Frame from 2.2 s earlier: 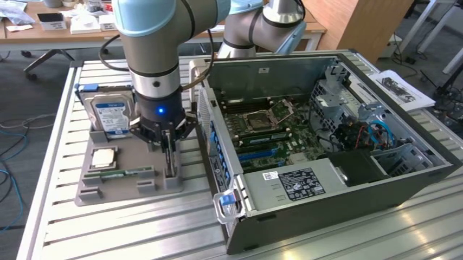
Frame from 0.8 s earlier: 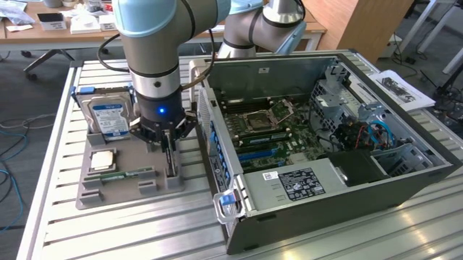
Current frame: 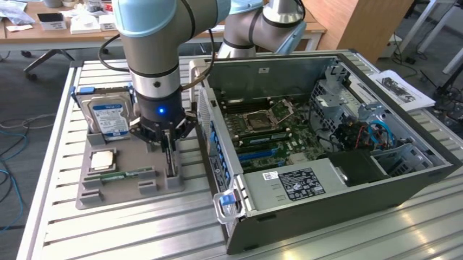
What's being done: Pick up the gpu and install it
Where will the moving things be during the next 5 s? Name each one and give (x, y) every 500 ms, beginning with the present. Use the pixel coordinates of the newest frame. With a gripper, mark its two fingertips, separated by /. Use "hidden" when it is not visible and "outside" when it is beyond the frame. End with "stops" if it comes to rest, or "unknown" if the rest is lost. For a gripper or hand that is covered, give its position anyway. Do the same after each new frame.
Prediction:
graphics card: (169, 155) (169, 155) (169, 154) (169, 151) (168, 147) (167, 142) (166, 135) (165, 127) (164, 120) (163, 113) (163, 104)
gripper: (173, 148)/(165, 149) (173, 148)/(165, 149) (173, 148)/(165, 149) (173, 146)/(165, 147) (172, 143)/(164, 144) (172, 138)/(164, 139) (171, 132)/(163, 133) (170, 125)/(162, 127) (170, 119)/(161, 120) (169, 111)/(159, 112) (168, 102)/(158, 103)

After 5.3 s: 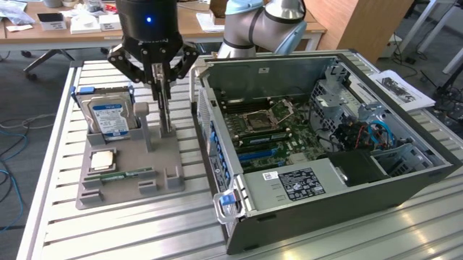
graphics card: (162, 98) (161, 91) (160, 86) (160, 81) (160, 78) (163, 78) (166, 77) (169, 76) (174, 75) (184, 74) (196, 73)
gripper: (167, 97)/(157, 98) (166, 90)/(156, 91) (166, 85)/(155, 86) (165, 81)/(155, 82) (165, 77)/(154, 78) (165, 77)/(154, 78) (165, 77)/(155, 78) (170, 76)/(160, 77) (178, 76)/(167, 77) (188, 75)/(178, 76) (198, 74)/(188, 75)

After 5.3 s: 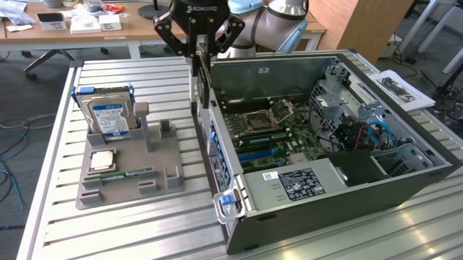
graphics card: (203, 73) (215, 72) (227, 71) (240, 70) (251, 69) (263, 68) (274, 68) (284, 67) (294, 66) (303, 66) (310, 65)
gripper: (205, 74)/(195, 74) (216, 73)/(207, 73) (228, 72)/(218, 72) (240, 71)/(231, 71) (251, 70)/(243, 70) (263, 69)/(254, 70) (273, 68)/(265, 69) (284, 67)/(276, 68) (295, 66)/(287, 67) (305, 65)/(297, 66) (314, 65)/(307, 65)

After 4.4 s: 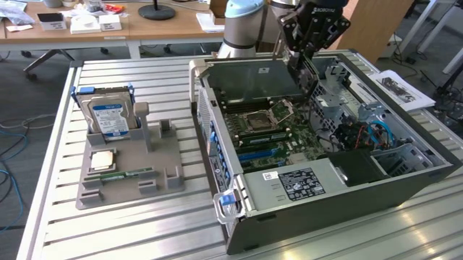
graphics card: (302, 66) (308, 65) (315, 65) (322, 65) stops
gripper: (303, 66)/(295, 66) (312, 65)/(305, 65) (321, 64)/(314, 65) (325, 64)/(317, 65) stops

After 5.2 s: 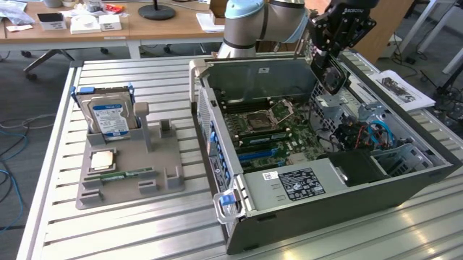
graphics card: (325, 64) (324, 64) (323, 64) (321, 64) (320, 64) (318, 63) (317, 63) (316, 63) stops

